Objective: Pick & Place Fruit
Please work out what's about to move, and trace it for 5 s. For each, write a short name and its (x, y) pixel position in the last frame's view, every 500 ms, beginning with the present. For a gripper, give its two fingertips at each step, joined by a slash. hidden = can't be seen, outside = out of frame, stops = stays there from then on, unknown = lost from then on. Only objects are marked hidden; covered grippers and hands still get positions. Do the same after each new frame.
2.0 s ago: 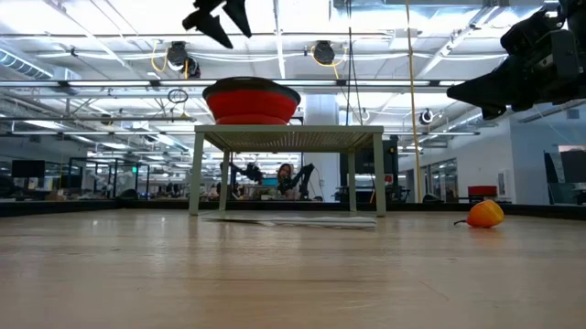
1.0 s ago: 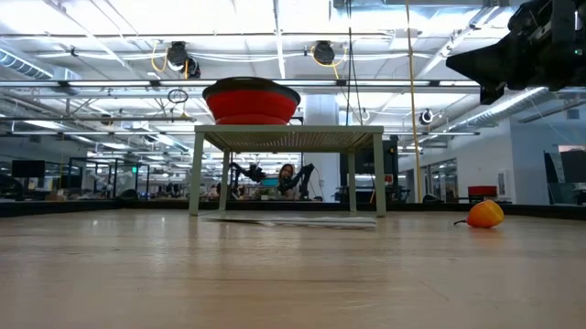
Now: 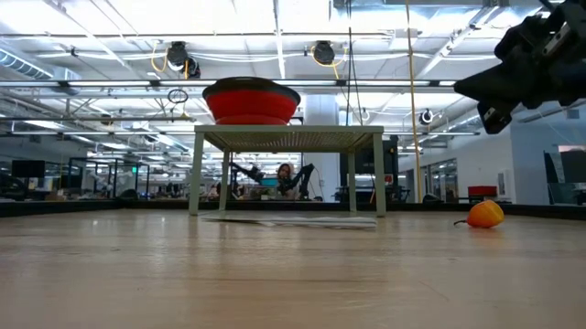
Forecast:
robot's left gripper: outside outside outside outside (143, 13)/(142, 12) (138, 24)/(137, 24) (137, 30)/(137, 29) stops
robot's right gripper: (454, 89)/(454, 89) (454, 96)/(454, 96) (453, 96)/(453, 96) (447, 85)/(447, 85) (431, 65)/(431, 65) (423, 63)/(423, 63) (441, 83)/(441, 83) (445, 108)/(445, 108) (444, 109)/(449, 121) (466, 141)/(481, 155) (469, 161)/(483, 173)

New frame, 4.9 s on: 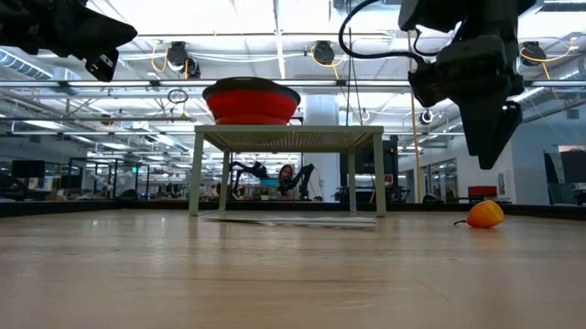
orange pear: (485, 215) (485, 215) (485, 215) (485, 215) (485, 215) (490, 216) (490, 200) (433, 135) (361, 38) hidden hidden
robot's right gripper: (472, 156)/(484, 168) (478, 180)/(492, 189) (473, 196)/(483, 203) (475, 218)/(484, 220) (484, 225)/(491, 225) (488, 227)/(493, 227) (503, 216)/(508, 219) (435, 147)/(441, 158) (347, 34)/(349, 53) outside outside

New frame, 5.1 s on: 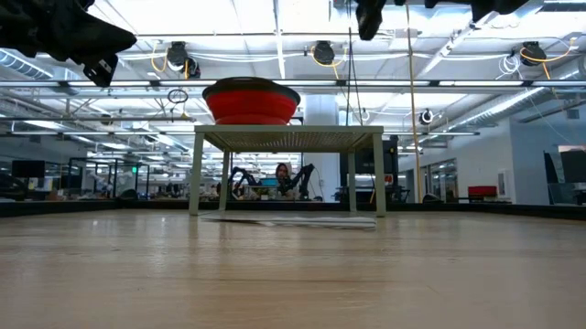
orange pear: hidden hidden (321, 8) (295, 34) (269, 59) (264, 75) hidden hidden hidden hidden hidden
robot's left gripper: (134, 40)/(133, 37) (139, 44)/(137, 42) (146, 60)/(146, 59) (146, 65)/(145, 64) (145, 68)/(144, 66) (146, 69)/(145, 67) (146, 70)/(146, 68) (146, 70)/(146, 68) (144, 78)/(144, 76) (144, 79)/(144, 77) (134, 60)/(132, 58)
robot's right gripper: outside outside (311, 12)/(313, 12) (282, 18)/(285, 20) (258, 55)/(261, 57) (255, 73)/(259, 77) (257, 79)/(261, 83) (259, 71)/(263, 75) (257, 44)/(257, 45) (244, 10)/(244, 10) (263, 20)/(263, 20)

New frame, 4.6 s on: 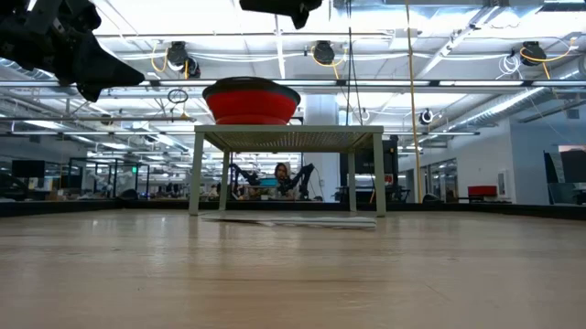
robot's left gripper: (144, 79)/(144, 77) (128, 51)/(126, 49) (127, 50)/(124, 48) (123, 50)/(120, 48) (124, 58)/(122, 56) (121, 71)/(119, 69) (119, 75)/(116, 73) (119, 77)/(116, 75) stops
robot's right gripper: (242, 4)/(242, 4) (272, 29)/(272, 29) (288, 62)/(288, 62) (292, 69)/(295, 79) (308, 119)/(314, 133) (324, 153)/(330, 164) (325, 170)/(331, 181) (326, 197)/(331, 204) (323, 234)/(329, 233) (333, 248)/(335, 246) (335, 249)/(336, 248)

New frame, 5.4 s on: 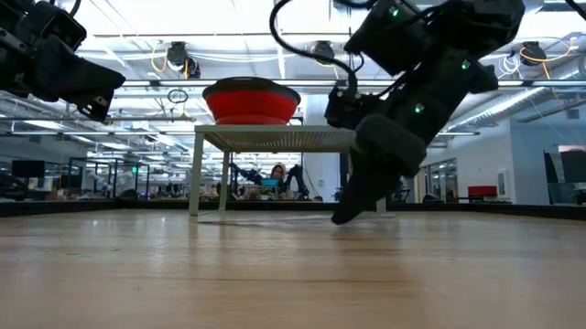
white knife: (299, 219) (294, 161) (295, 54) (323, 10) (335, 4) (344, 14) (352, 21) (352, 39) (350, 67) (347, 90) (346, 104)
robot's right gripper: (333, 224)/(334, 223) (323, 168)/(324, 169) (323, 64)/(323, 67) (337, 7)/(338, 11) outside/(342, 1) (351, 21)/(353, 24) (362, 22)/(365, 24) (349, 37)/(352, 40) (346, 69)/(349, 71) (336, 87)/(339, 88) (349, 105)/(352, 106)

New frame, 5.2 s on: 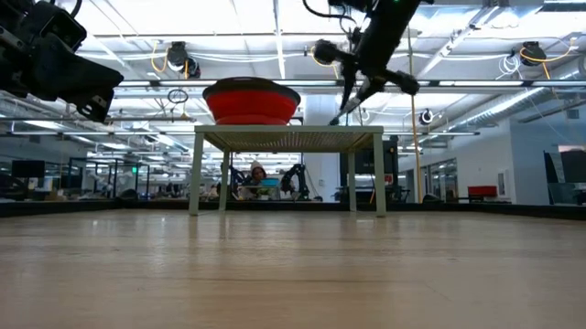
white knife: (345, 110) (344, 116) (343, 122) (342, 123) (341, 123) (340, 123) hidden hidden hidden hidden hidden
robot's left gripper: (120, 77)/(118, 75) (119, 76)/(116, 74) (117, 75)/(114, 73) (117, 75)/(114, 73) (117, 75)/(114, 73) (117, 75)/(114, 73) (114, 74)/(111, 71) (114, 70)/(111, 68) (115, 63)/(112, 60) (116, 52)/(113, 50) (121, 50)/(118, 47)
robot's right gripper: (345, 112)/(349, 113) (337, 126)/(340, 127) (338, 125)/(342, 126) (339, 127)/(343, 128) (338, 126)/(342, 128) (334, 124)/(339, 126) (330, 128)/(340, 132) (333, 128)/(341, 131) (337, 114)/(345, 117) (339, 88)/(344, 90) (361, 60)/(361, 60)

